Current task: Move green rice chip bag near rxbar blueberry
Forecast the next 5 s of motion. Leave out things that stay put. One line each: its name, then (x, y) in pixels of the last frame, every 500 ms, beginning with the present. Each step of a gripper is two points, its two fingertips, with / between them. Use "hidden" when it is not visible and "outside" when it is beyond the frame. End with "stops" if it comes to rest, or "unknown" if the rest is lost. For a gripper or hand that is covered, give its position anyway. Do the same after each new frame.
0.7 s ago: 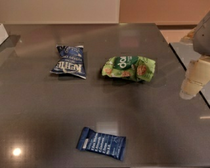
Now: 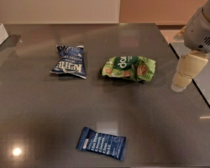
green rice chip bag: (129, 69) (129, 69) (129, 69) (129, 69) (129, 69) (129, 69) (128, 69) (127, 69) (126, 74) (126, 84) (126, 95)
robot gripper: (176, 90)/(169, 42) (164, 84)/(161, 41) (156, 81)/(156, 42) (149, 79)/(151, 45) (145, 80)/(146, 49) (141, 81)/(142, 53) (137, 79)/(138, 60) (136, 77)/(138, 61) (137, 79)/(137, 62) (140, 85)/(137, 66) (144, 94)/(137, 74)

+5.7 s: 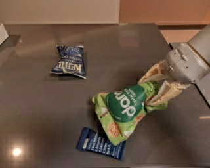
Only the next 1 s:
green rice chip bag: (126, 110) (128, 114) (133, 114)
robot gripper: (148, 104)/(139, 83) (151, 111)/(137, 84) (159, 121)/(134, 77)

